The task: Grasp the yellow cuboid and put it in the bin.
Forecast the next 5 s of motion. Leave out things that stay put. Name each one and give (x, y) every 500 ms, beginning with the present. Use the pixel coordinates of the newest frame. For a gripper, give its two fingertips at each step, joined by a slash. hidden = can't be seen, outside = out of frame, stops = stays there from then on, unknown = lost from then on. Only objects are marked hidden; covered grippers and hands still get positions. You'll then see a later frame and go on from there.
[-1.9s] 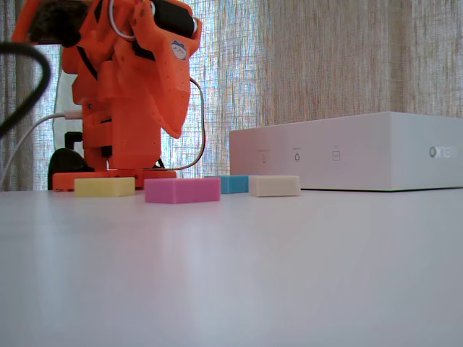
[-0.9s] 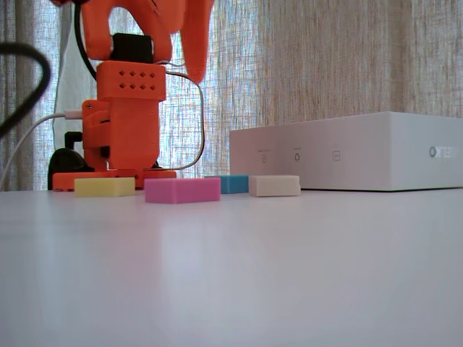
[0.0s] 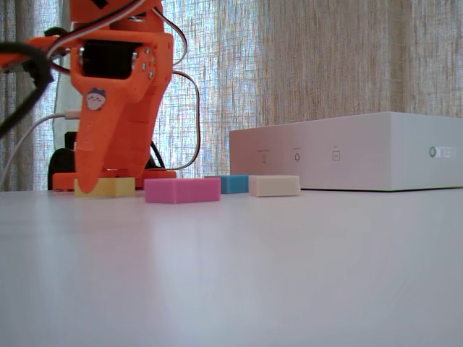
yellow cuboid: (105, 187) (109, 186) (153, 115) (272, 25) (356, 48) hidden hidden hidden hidden hidden hidden
orange gripper: (86, 192)/(126, 185) (97, 192)/(122, 186) (104, 192)/(119, 187) outside (391, 46)/(349, 79) (425, 64)/(362, 111) outside outside outside (183, 134)/(181, 138) (183, 134)/(181, 138)

